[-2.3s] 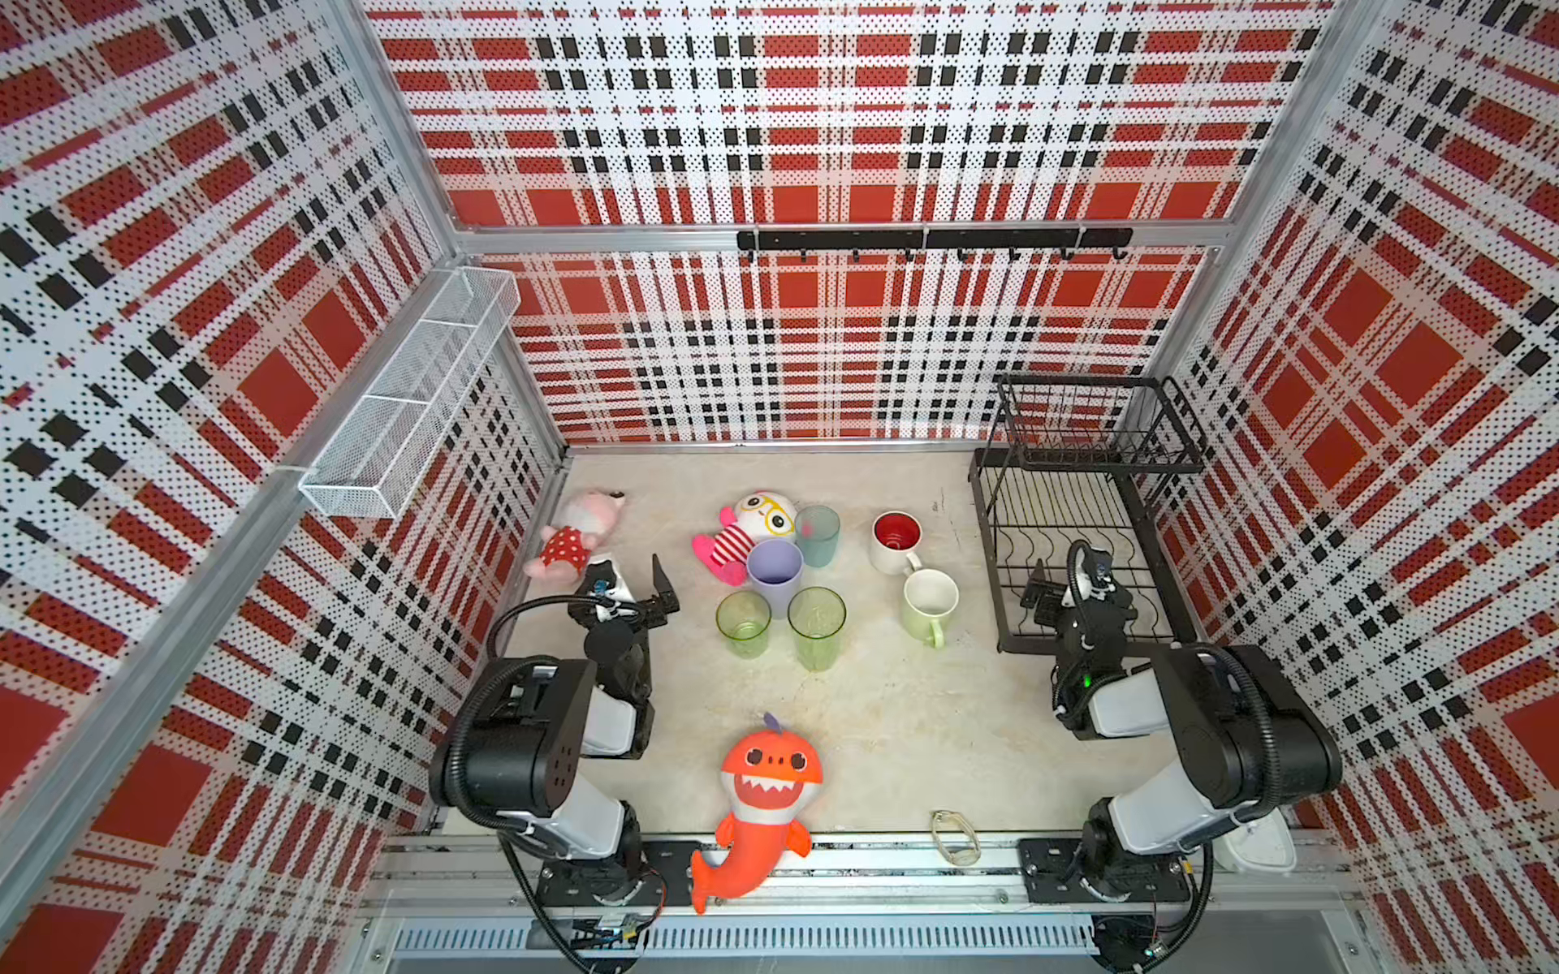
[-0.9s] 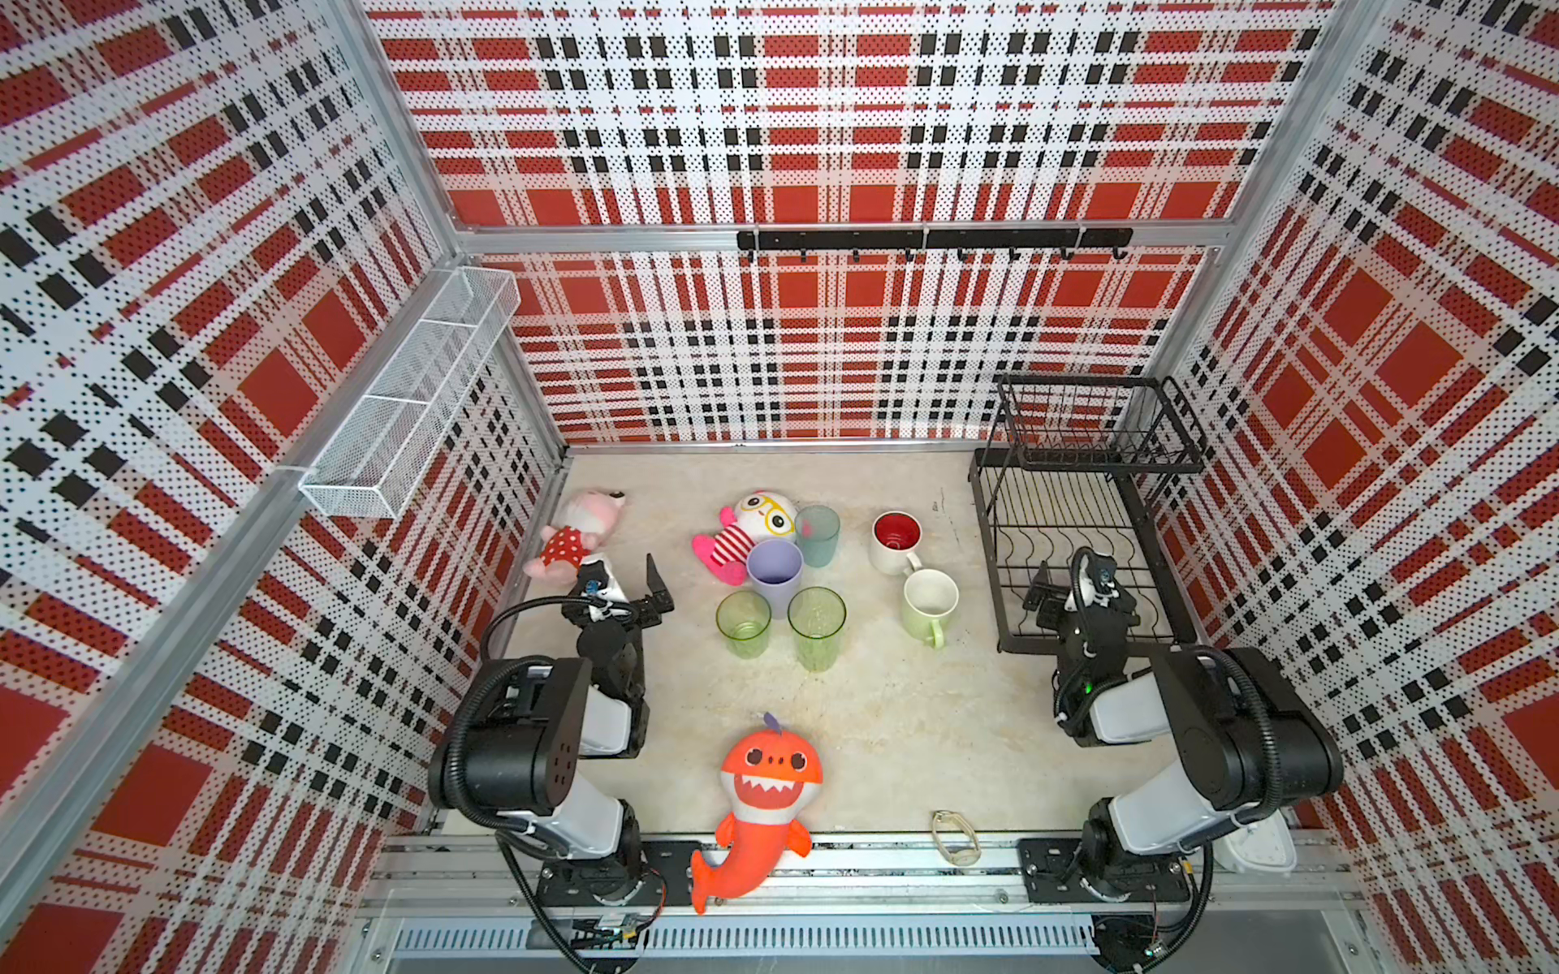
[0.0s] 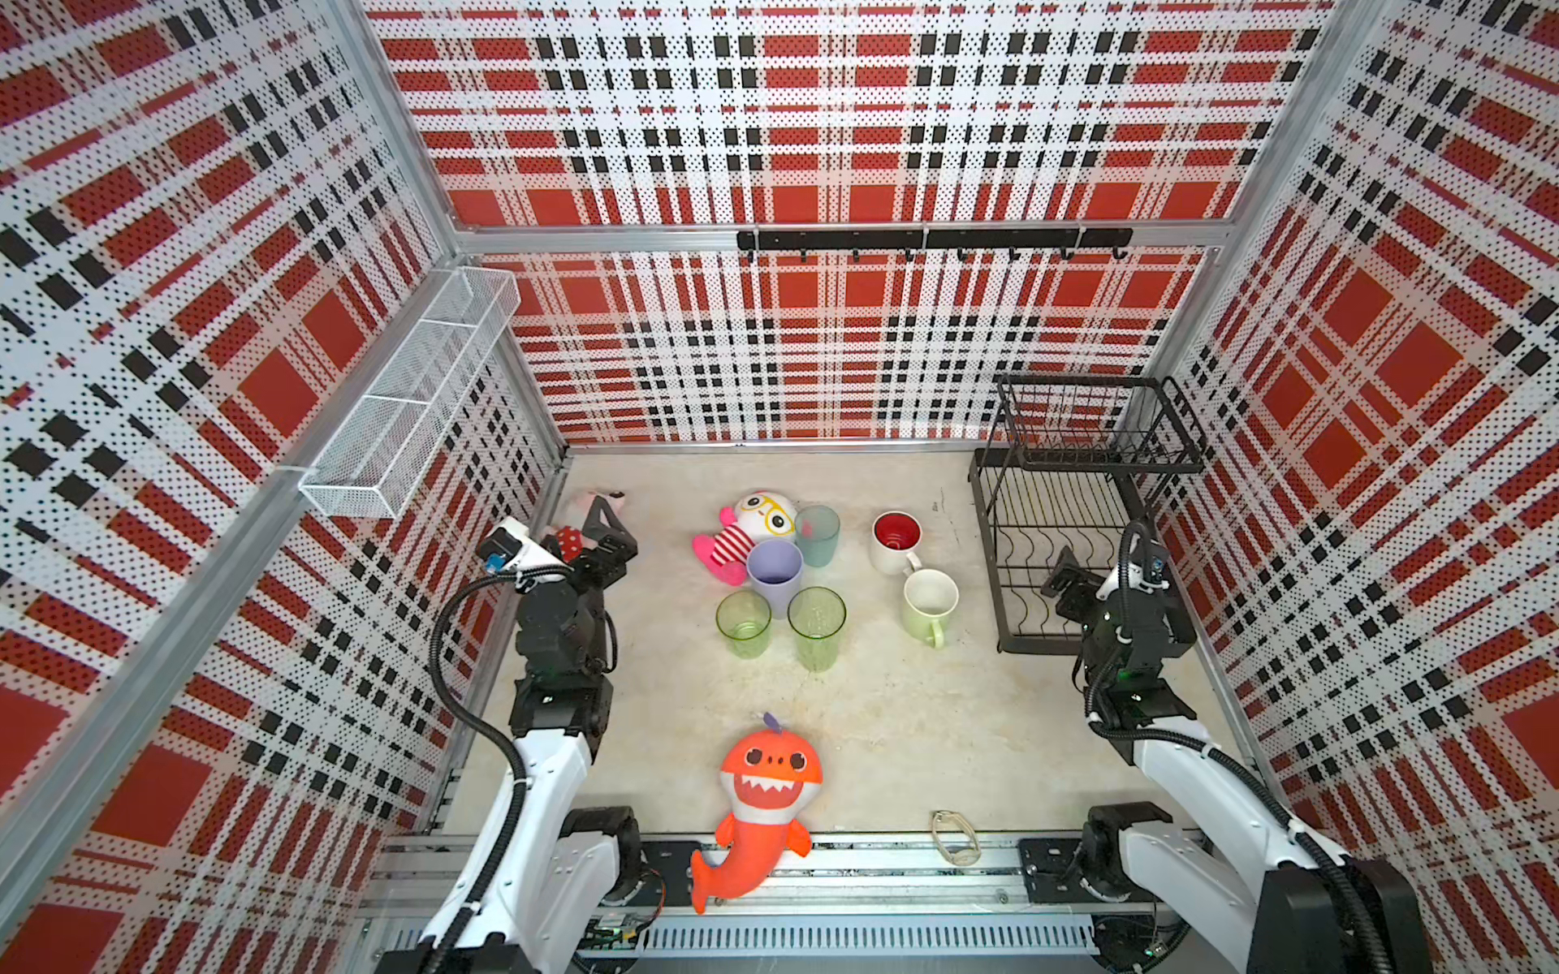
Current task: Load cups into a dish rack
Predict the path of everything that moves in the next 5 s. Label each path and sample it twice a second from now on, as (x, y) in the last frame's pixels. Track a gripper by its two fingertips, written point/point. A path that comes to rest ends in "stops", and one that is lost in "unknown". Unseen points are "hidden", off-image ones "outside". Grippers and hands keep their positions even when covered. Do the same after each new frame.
light green mug: (928, 606) (928, 606) (928, 606) (928, 606) (928, 606) (923, 605) (914, 603) (904, 600) (887, 615) (872, 643) (865, 660)
black wire dish rack: (1081, 509) (1081, 509) (1081, 509) (1081, 509) (1080, 507) (1058, 505) (1029, 505) (1013, 505) stops
robot's left gripper: (552, 537)/(601, 501) (551, 547)/(593, 513) (655, 502)/(712, 485) (683, 515)/(744, 510) stops
robot's right gripper: (1065, 549)/(1129, 574) (1026, 547)/(1083, 566) (985, 551)/(1022, 560) (984, 578)/(1007, 580) (993, 592)/(996, 592) (979, 590)/(982, 590) (952, 594)/(955, 593) (935, 595)/(938, 595) (916, 598)/(927, 597) (924, 591)/(939, 588) (916, 597)/(945, 591)

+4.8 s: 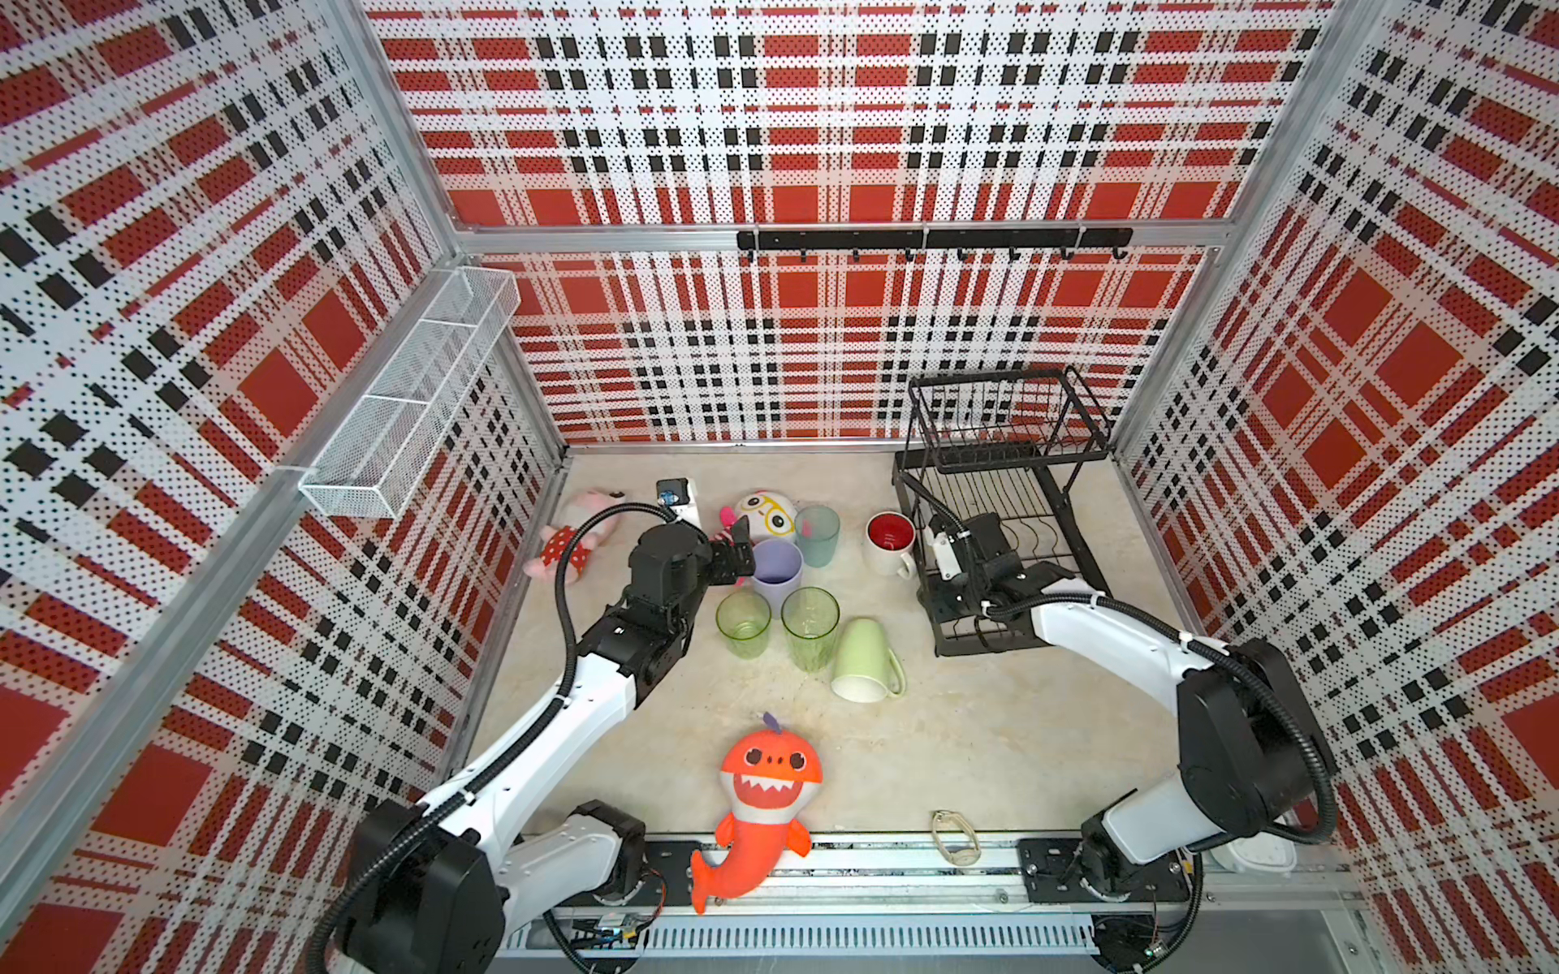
light green mug: (865, 660) (865, 660) (865, 660) (865, 660) (865, 660) (867, 661) (873, 660) (884, 653) (900, 690) stops
robot's left gripper: (683, 525)/(746, 521) (682, 523)/(746, 519) (682, 526)/(746, 523) (683, 527)/(747, 524) (683, 527)/(747, 524) (682, 526)/(747, 524) (682, 525)/(747, 524) (720, 508)/(785, 520) (741, 505)/(805, 526) (762, 512)/(822, 542) (824, 554)/(875, 605)
robot's right gripper: (918, 597)/(941, 591) (916, 608)/(943, 603) (910, 617)/(936, 610) (871, 698)/(905, 662) (864, 689)/(896, 658) (883, 667)/(899, 654) (894, 661)/(899, 657) (897, 646)/(902, 642) (921, 678)/(926, 675) (916, 677)/(933, 669) (926, 628)/(979, 622)

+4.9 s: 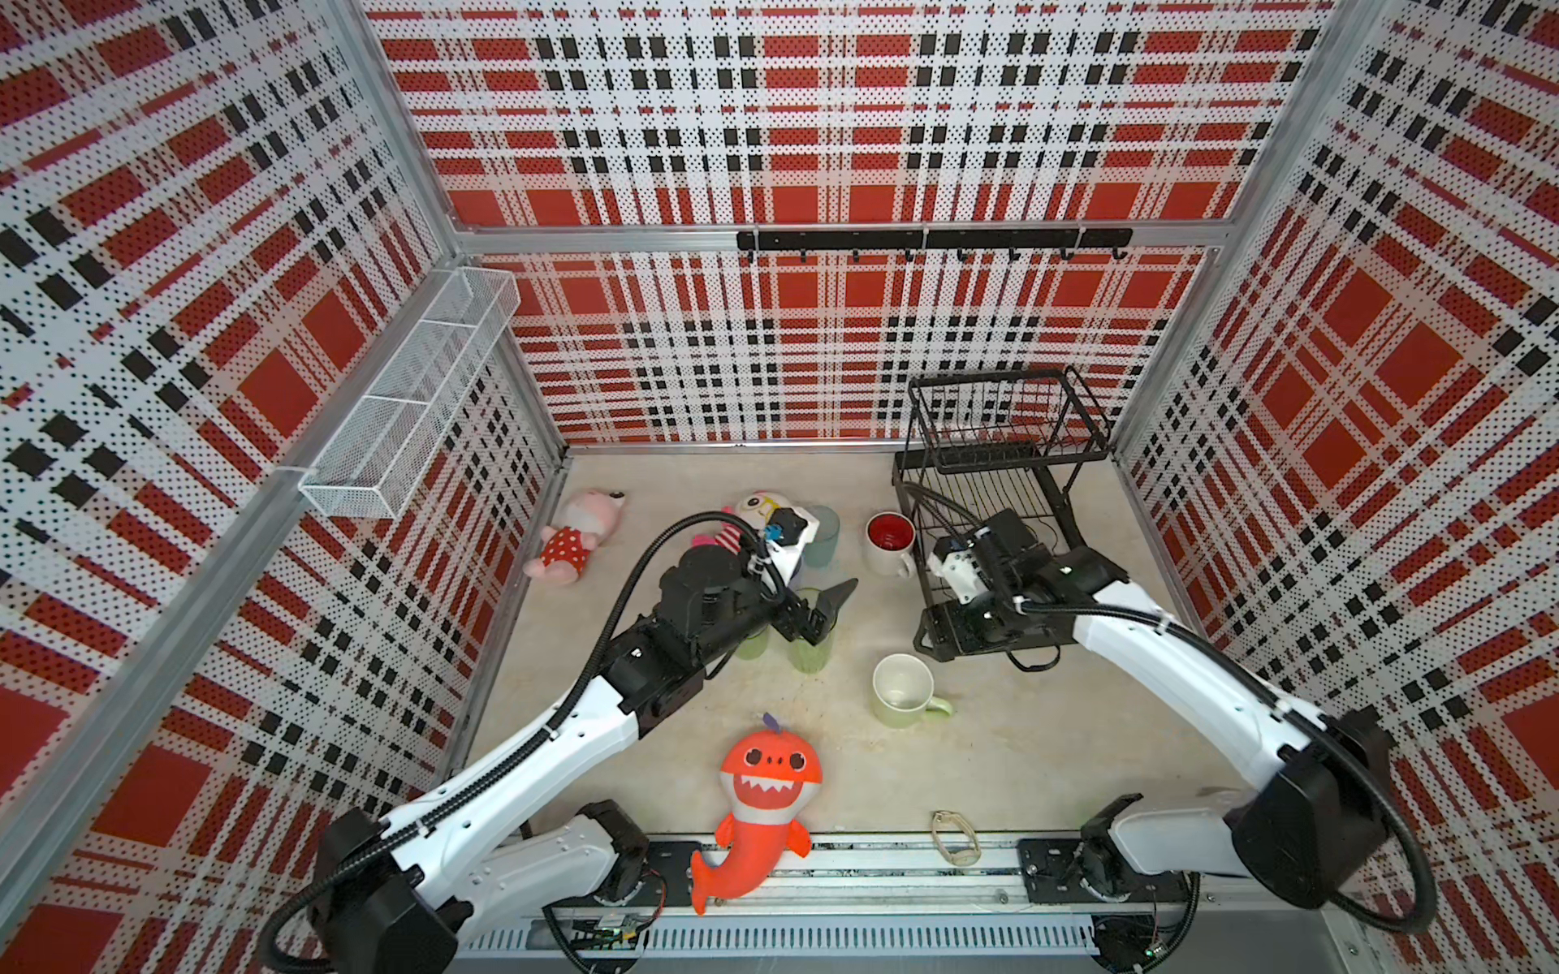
light green mug: (904, 692) (904, 692) (904, 692) (904, 692) (900, 693) (899, 700) (899, 702) (903, 685) (914, 644) (921, 602) (924, 575)
robot's left gripper: (802, 539)/(856, 584) (867, 594)/(910, 653) (878, 627)/(917, 682) (870, 641)/(903, 686) (871, 657)/(895, 690) (887, 671)/(893, 679) (884, 670)/(893, 682) (886, 680)/(890, 686) (899, 650)/(904, 655) (900, 567)/(906, 571) (889, 548)/(894, 551)
robot's right gripper: (917, 645)/(960, 636) (965, 592)/(1023, 606) (1007, 575)/(1068, 602) (1003, 571)/(1062, 599) (997, 575)/(1055, 602) (994, 585)/(1052, 612) (992, 585)/(1049, 612) (992, 591)/(1048, 618) (995, 584)/(1050, 615) (978, 558)/(1019, 600) (965, 542)/(984, 577)

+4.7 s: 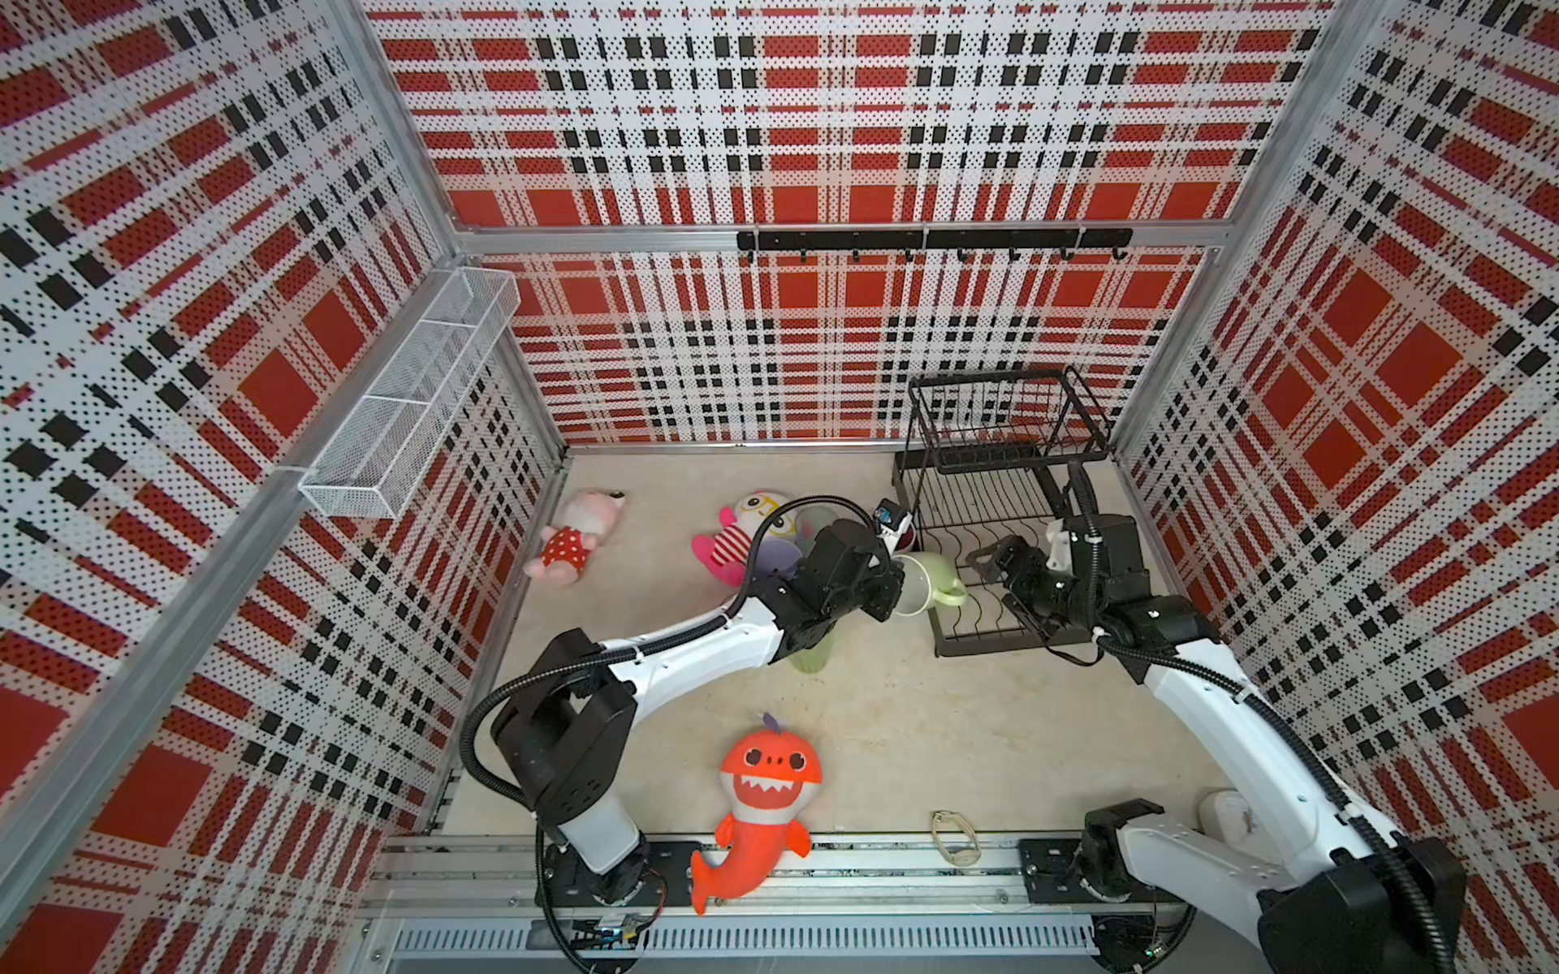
light green mug: (923, 584) (925, 568) (927, 553) (931, 542) (937, 540) (944, 540) (950, 547) (948, 543) (955, 537) (992, 548) (1034, 545)
robot's left gripper: (894, 562)/(900, 566) (892, 537)/(898, 539) (899, 530)/(905, 533) (900, 530)/(906, 532) (902, 531)/(917, 538) (909, 539)/(914, 542) (914, 543)/(919, 546) (912, 537)/(917, 540) (906, 530)/(931, 543) (899, 521)/(934, 540) (885, 511)/(923, 529)
robot's right gripper: (970, 557)/(1004, 599) (960, 536)/(975, 570) (950, 544)/(955, 563) (949, 547)/(951, 558) (957, 553)/(960, 561) (962, 554)/(966, 561) (953, 549)/(974, 576) (964, 554)/(973, 569) (969, 553)/(973, 560) (1003, 564)/(1011, 570) (1046, 561)/(1056, 564)

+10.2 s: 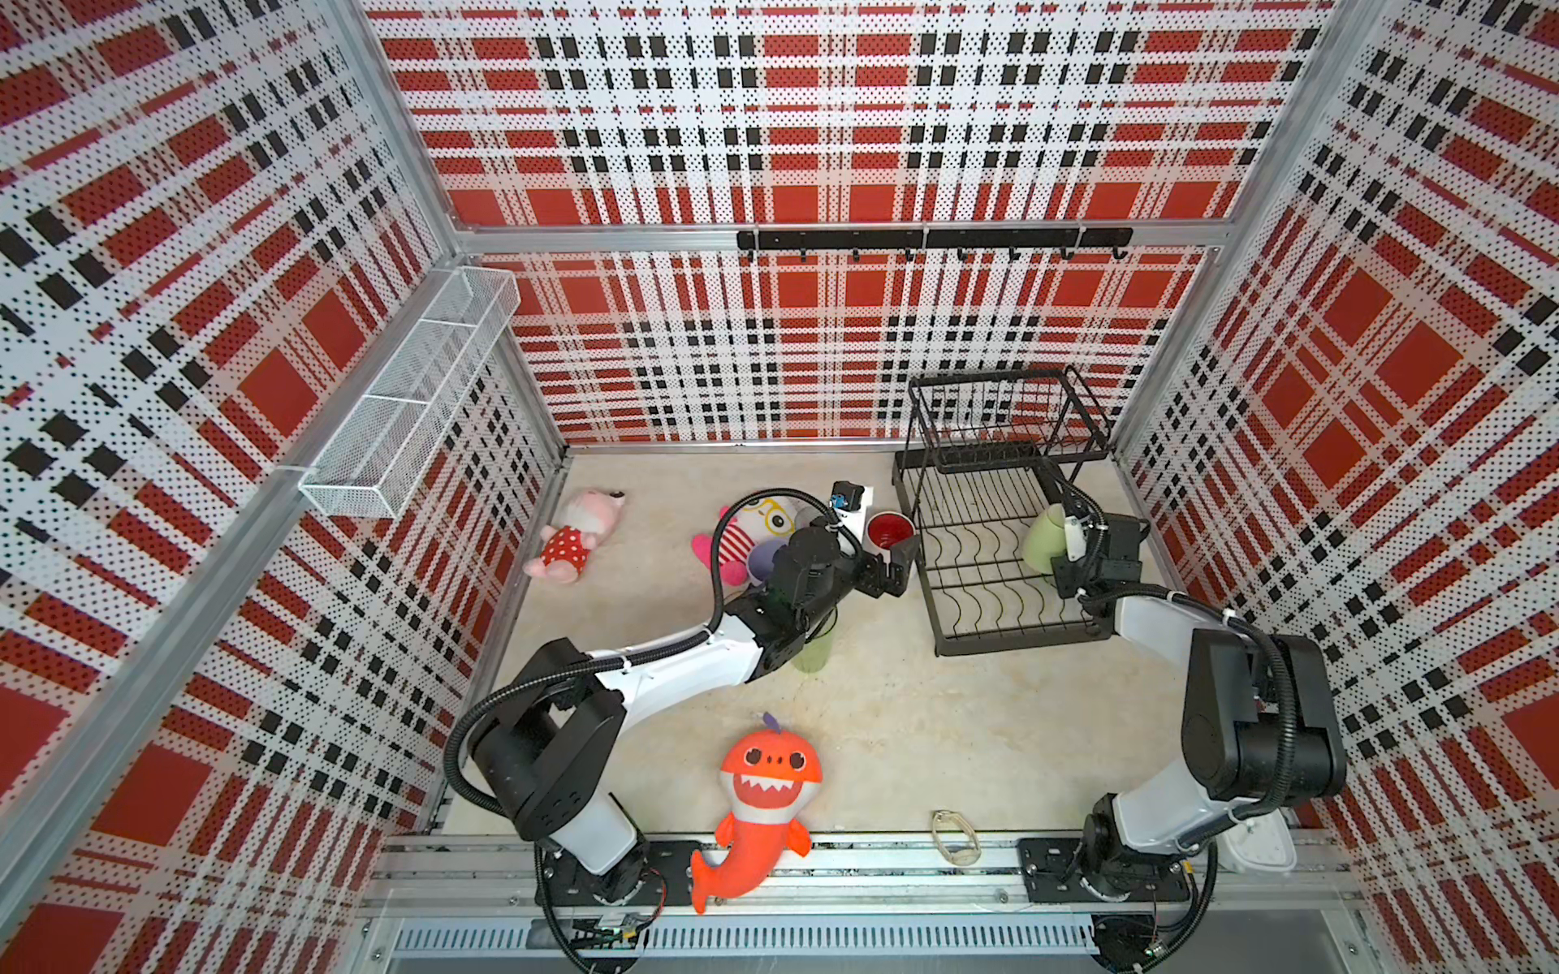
light green mug: (1050, 538) (1047, 536) (1045, 543) (1030, 562) (1038, 562) (1047, 560) (1046, 553) (1038, 553) (1032, 553) stops
robot's right gripper: (1075, 558)/(1085, 556) (1083, 547)/(1092, 545) (1085, 553)/(1091, 553) (1076, 562)/(1083, 560) (1073, 556)/(1079, 555) (1083, 555)/(1089, 554) (1075, 555)/(1102, 550) (1065, 561)/(1099, 554) (1052, 570)/(1099, 557) (1049, 569)/(1104, 555) (1032, 529)/(1102, 518)

